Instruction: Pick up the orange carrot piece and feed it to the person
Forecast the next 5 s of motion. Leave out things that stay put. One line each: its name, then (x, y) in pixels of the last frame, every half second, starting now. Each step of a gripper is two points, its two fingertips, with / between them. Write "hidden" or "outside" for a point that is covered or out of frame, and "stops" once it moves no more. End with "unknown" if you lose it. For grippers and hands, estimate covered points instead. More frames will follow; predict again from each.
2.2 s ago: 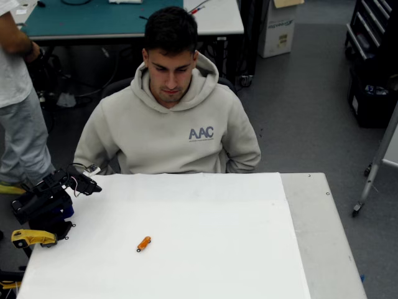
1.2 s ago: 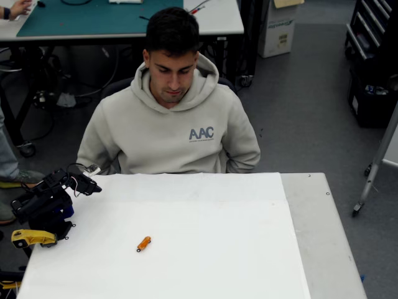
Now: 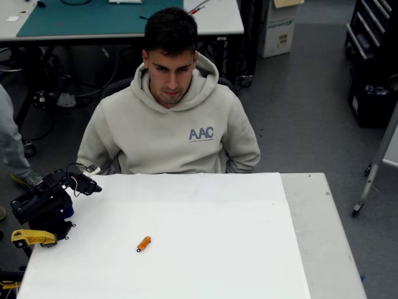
gripper: (104, 188)/(104, 188) (104, 188)/(104, 188) (104, 188)/(104, 188) (106, 179)/(106, 179) (116, 170)/(116, 170) (135, 186)/(135, 186) (140, 213)/(140, 213) (139, 232)/(139, 232) (141, 238)/(141, 238) (141, 238)/(141, 238) (141, 238)/(145, 245)

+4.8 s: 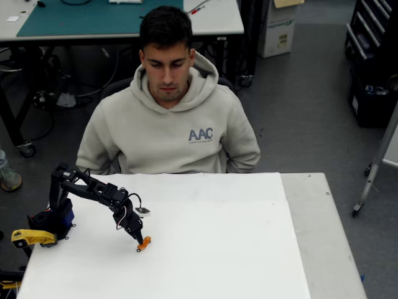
orange carrot piece: (144, 244) (144, 244) (144, 244) (144, 244) (144, 243) (143, 242) (143, 242) (151, 251) (164, 198) (176, 145) (177, 133)
gripper: (141, 238)/(144, 242) (142, 237)/(146, 244) (142, 237)/(146, 244) (142, 237)/(146, 244) (145, 242)/(149, 250) (145, 243)/(146, 246) (143, 247)/(144, 250) (150, 254)/(151, 257) (179, 208)/(180, 210) (179, 145)/(180, 145) (179, 134)/(181, 133)

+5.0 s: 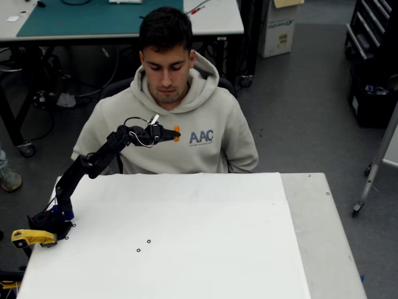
orange carrot piece: (177, 133) (176, 110) (168, 101) (168, 102) (170, 106) (170, 105) (169, 103) stops
gripper: (179, 134)/(181, 133) (178, 109)/(179, 108) (169, 97)/(169, 96) (173, 105)/(174, 104) (174, 106)/(175, 105) (174, 106)/(175, 105) (173, 103)/(173, 102) (176, 107)/(178, 104) (178, 110)/(178, 110) (176, 122)/(176, 122) (162, 133)/(162, 134)

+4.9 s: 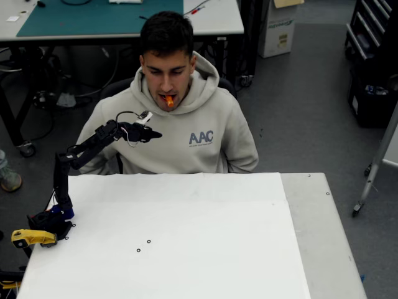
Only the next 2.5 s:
gripper: (165, 131)/(165, 131) (146, 141)/(146, 142) (124, 160)/(124, 160) (110, 173)/(110, 173) (108, 179)/(108, 179) (107, 186)/(107, 186)

